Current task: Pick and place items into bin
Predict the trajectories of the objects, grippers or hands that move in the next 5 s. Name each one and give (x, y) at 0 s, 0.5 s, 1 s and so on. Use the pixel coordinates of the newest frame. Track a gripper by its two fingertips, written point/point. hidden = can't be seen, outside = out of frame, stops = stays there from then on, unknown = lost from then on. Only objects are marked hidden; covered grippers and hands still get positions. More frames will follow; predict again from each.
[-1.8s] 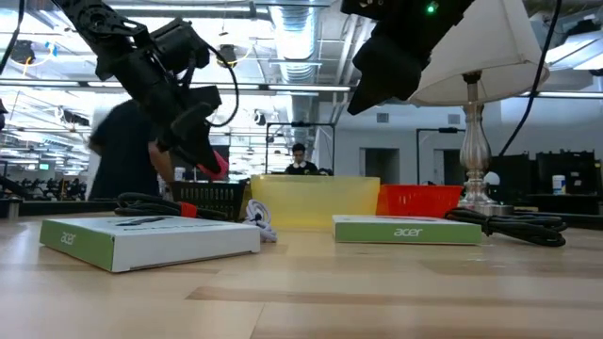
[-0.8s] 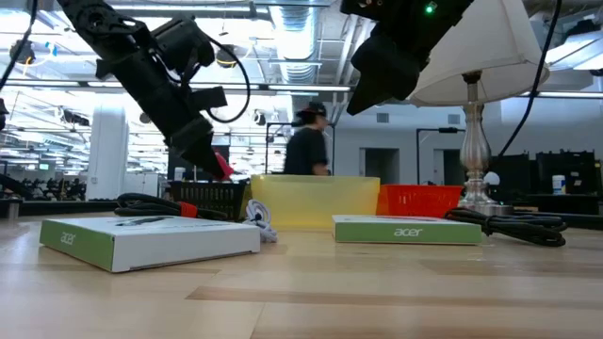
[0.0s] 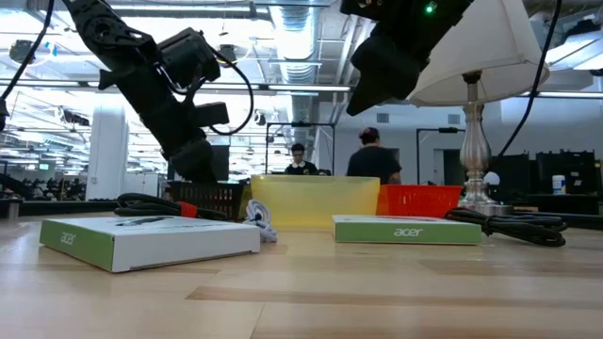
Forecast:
robot's left gripper: (213, 183)/(218, 192) (216, 136)/(221, 139) (193, 65)/(196, 50) (183, 76)/(182, 59) (181, 83)/(178, 66) (182, 83)/(176, 70) stops
robot's right gripper: (350, 113)/(359, 101) (350, 115)/(362, 106) (390, 121)/(407, 115) (428, 103)/(453, 105) (489, 172)/(513, 168) (501, 190)/(524, 186) (479, 202)/(503, 198) (490, 229)/(516, 221) (478, 234)/(499, 227) (489, 232)/(494, 230) (492, 231)/(496, 229)

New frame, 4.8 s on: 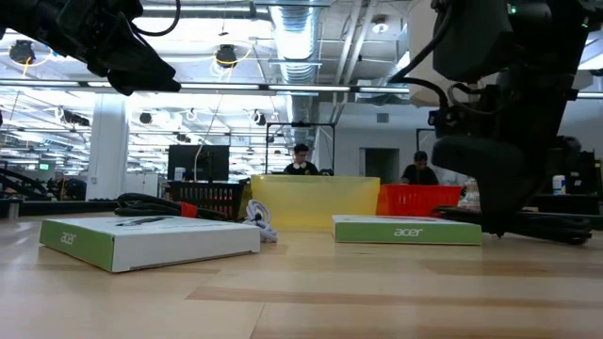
black coiled cable: (514, 225) (503, 212) (481, 170) (441, 162) (415, 170) (412, 180) hidden hidden hidden hidden hidden
robot's left gripper: (180, 86)/(174, 74) (180, 86)/(174, 74) (180, 87)/(174, 74) (180, 87)/(174, 74) (180, 87)/(174, 74) (180, 87)/(174, 74) (175, 95)/(169, 85) (172, 97)/(163, 84) (156, 99)/(137, 76) (178, 123)/(171, 99) (188, 147)/(193, 130)
robot's right gripper: (492, 231)/(498, 229) (478, 221)/(482, 219) (465, 172)/(468, 170) (431, 169)/(434, 166) (409, 174)/(411, 173) (406, 175)/(412, 171) (419, 171)/(425, 167) (434, 129)/(437, 124) (459, 100)/(461, 95) (484, 99)/(489, 93) (512, 115)/(517, 107)

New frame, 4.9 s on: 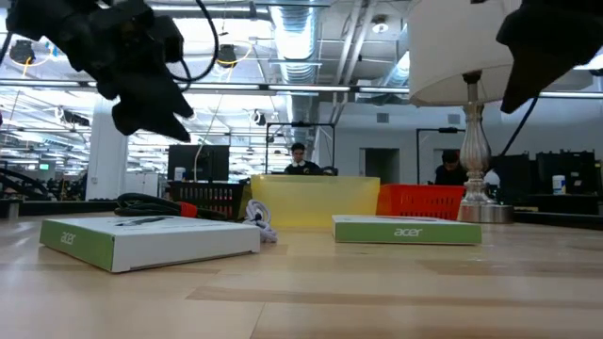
black cable with red strap: (171, 209) (173, 209) (175, 209) (180, 210) (203, 192) (238, 163) (273, 130) (305, 93) (308, 92) (301, 79) (293, 67)
robot's left gripper: (189, 138)/(191, 118) (184, 176)/(190, 165) (183, 206)/(190, 198) (187, 219)/(194, 211) (194, 214)/(195, 212) (208, 202)/(209, 202) (279, 119)/(279, 119) (305, 93)/(305, 94) (305, 94)/(305, 95) (300, 94)/(299, 95) (288, 82)/(287, 83)
robot's right gripper: (507, 111)/(513, 104) (520, 118)/(525, 111) (527, 117)/(531, 110) (527, 117)/(531, 110) (526, 117)/(530, 111) (525, 118)/(530, 111) (525, 118)/(530, 111) (526, 118)/(530, 111) (502, 106)/(507, 101) (411, 100)/(417, 91) (391, 47)/(400, 38)

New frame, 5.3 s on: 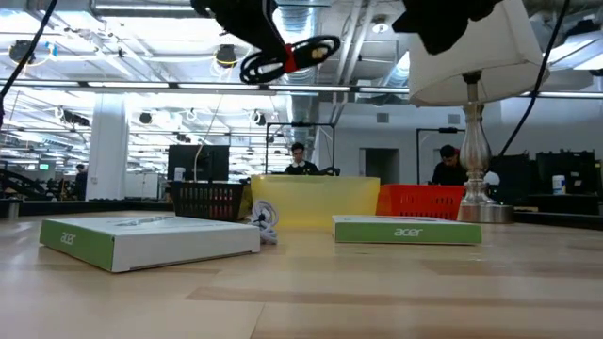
black cable with red strap: (289, 59) (289, 52) (289, 45) (285, 38) (285, 40) (285, 41) (287, 42) (326, 73) (365, 104) (403, 135) (414, 153)
robot's left gripper: (287, 58)/(286, 58) (287, 51)/(286, 50) (287, 46)/(286, 45) (285, 39)/(283, 37) (285, 39)/(283, 37) (286, 40)/(284, 38) (289, 41)/(287, 38) (293, 39)/(290, 33) (256, 63)/(250, 57) (247, 59)/(239, 51) (246, 58)/(237, 50)
robot's right gripper: (395, 27)/(404, 19) (384, 25)/(401, 15) (367, 50)/(377, 33) (334, 45)/(336, 25) (316, 37)/(320, 19) (312, 39)/(314, 33) (317, 43)/(317, 43) (336, 63)/(336, 62) (393, 100)/(393, 99) (417, 125)/(417, 125) (418, 132)/(418, 129)

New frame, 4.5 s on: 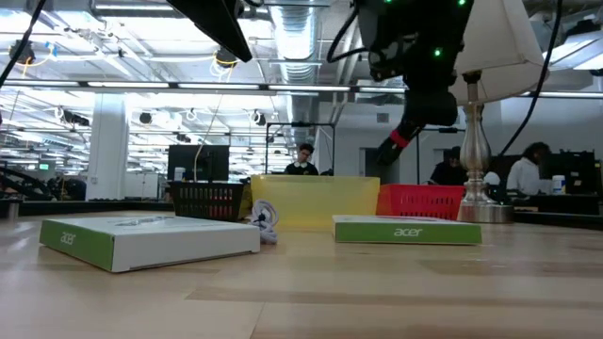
black cable with red strap: (403, 135) (414, 153) hidden hidden hidden hidden hidden hidden hidden hidden hidden
robot's left gripper: (247, 59)/(239, 51) (246, 58)/(237, 50) (245, 59)/(237, 50) (244, 56)/(240, 50) outside (115, 24)/outside (73, 119)/(35, 101) (24, 178)/outside outside outside outside
robot's right gripper: (417, 125)/(417, 125) (418, 132)/(418, 129) (417, 132)/(417, 129) (414, 121)/(415, 117) (410, 63)/(413, 60) (432, 56)/(435, 55) (443, 85)/(446, 84) stops

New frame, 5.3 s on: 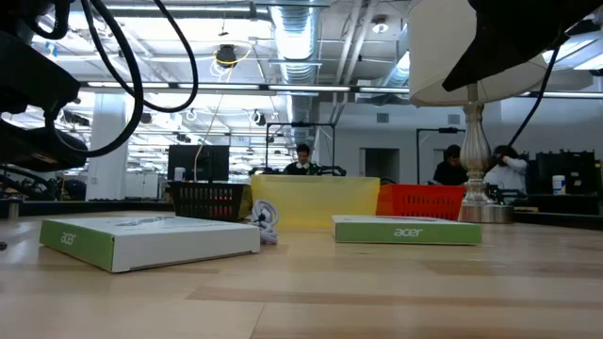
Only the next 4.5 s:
green braided cable: (1, 246) (21, 237) (9, 194) (65, 56) (207, 45) (233, 70) (238, 69) (244, 66) (251, 64) (258, 66)
robot's left gripper: outside outside outside (14, 68)/(14, 68) (162, 66)/(162, 66) (186, 82)/(186, 82) (195, 78)/(195, 78) (199, 76)/(199, 76) (204, 74)/(204, 74) (207, 72)/(207, 72)
robot's right gripper: (446, 87)/(448, 86) (445, 87)/(448, 86) (443, 86)/(446, 85) (420, 89)/(426, 89) (388, 92)/(406, 84) (334, 56)/(347, 56) (298, 52)/(309, 58) (274, 35)/(283, 52) (269, 46)/(278, 61) (274, 57)/(275, 58)

